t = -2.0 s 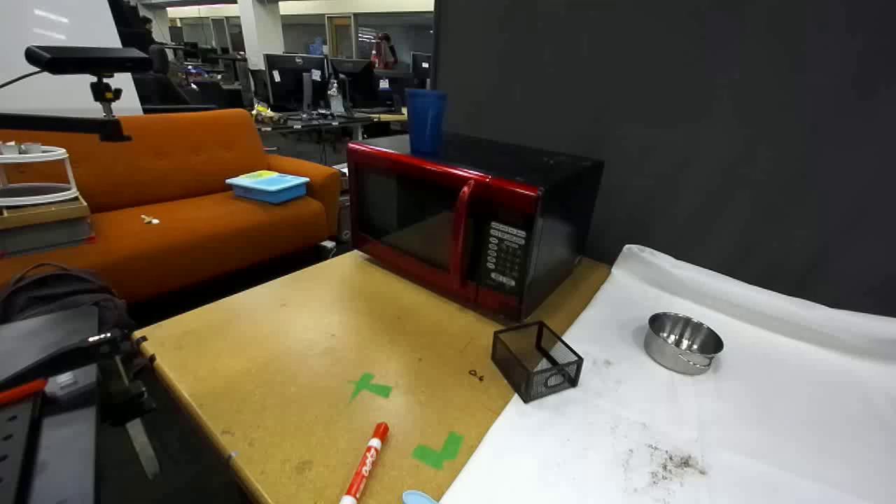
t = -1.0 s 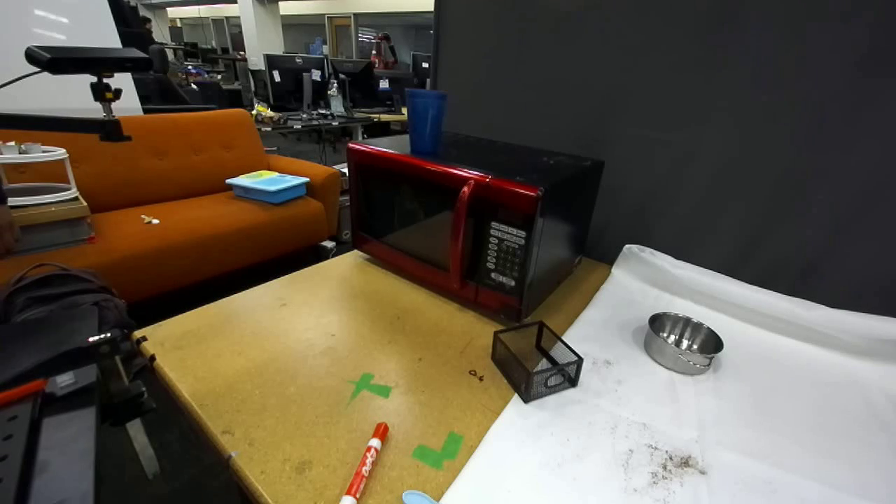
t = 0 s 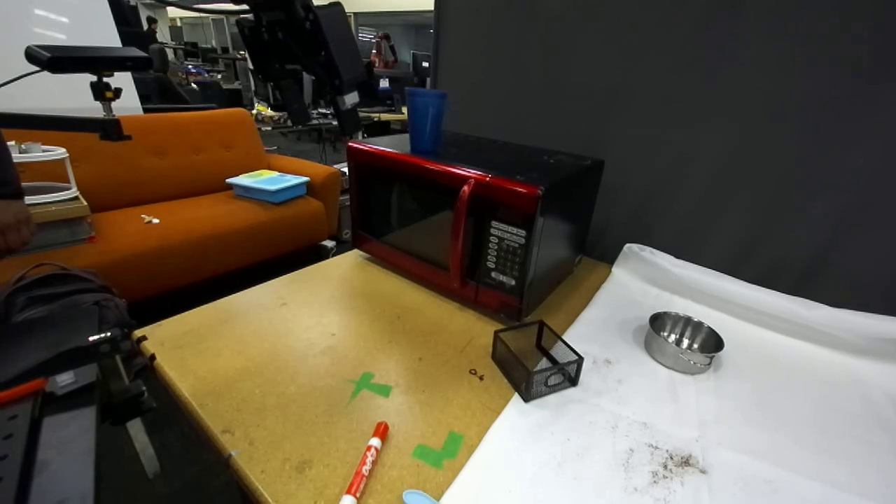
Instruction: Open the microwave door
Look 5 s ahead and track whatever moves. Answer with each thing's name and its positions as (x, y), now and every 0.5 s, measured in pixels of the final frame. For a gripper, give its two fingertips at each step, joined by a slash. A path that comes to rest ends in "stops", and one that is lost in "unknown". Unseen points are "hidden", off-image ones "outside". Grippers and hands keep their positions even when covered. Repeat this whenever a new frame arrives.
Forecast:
black robot gripper: (298, 123)/(351, 133) (305, 121)/(359, 130) (358, 147)/(414, 154) (397, 170)/(452, 179) (422, 189)/(477, 200) (437, 205)/(483, 216) (450, 208)/(474, 216) (453, 212)/(472, 217) (428, 221)/(445, 227) (401, 229)/(436, 242) (380, 225)/(427, 239)

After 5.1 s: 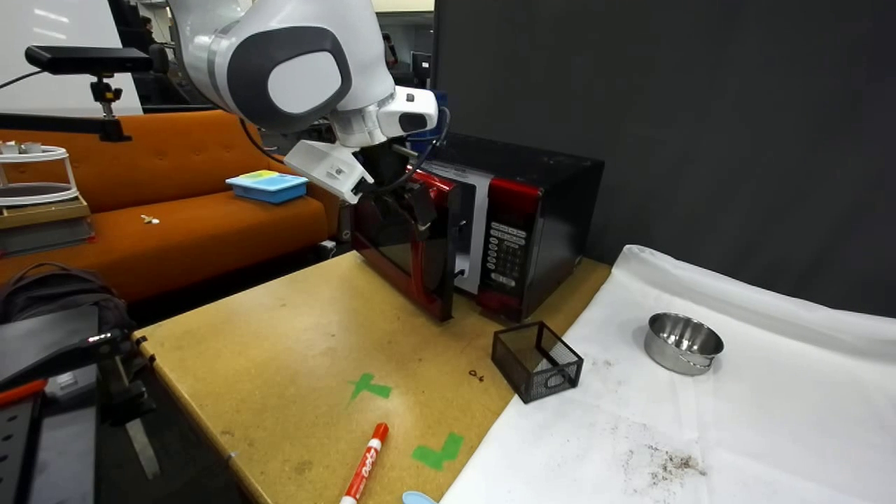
red and black microwave door: (399, 225) (399, 225) (399, 225) (399, 225) (399, 225) (399, 225) (399, 225) (399, 225) (398, 226) (393, 228) (369, 236)
black robot gripper: (375, 223)/(424, 237) (355, 152)/(405, 160) (377, 94)/(430, 100) (396, 82)/(446, 87) (412, 91)/(457, 100) (431, 112)/(465, 126) (440, 136)/(463, 146) (448, 159)/(462, 166) (450, 177)/(457, 181) (434, 180)/(442, 185) (399, 196)/(407, 200)

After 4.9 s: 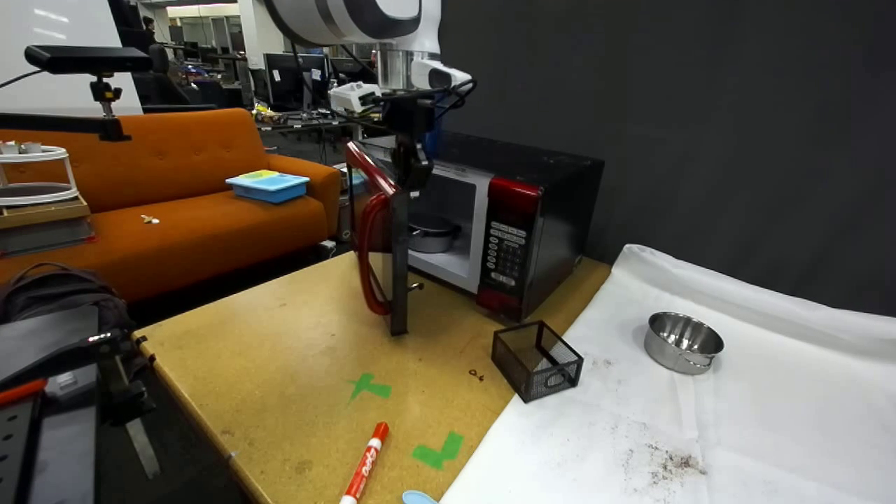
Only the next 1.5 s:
red and black microwave door: (377, 235) (322, 242) (288, 237) (273, 232)
black robot gripper: (406, 192)/(414, 196) (353, 222)/(360, 226) (344, 235)/(351, 239) (361, 232)/(368, 235)

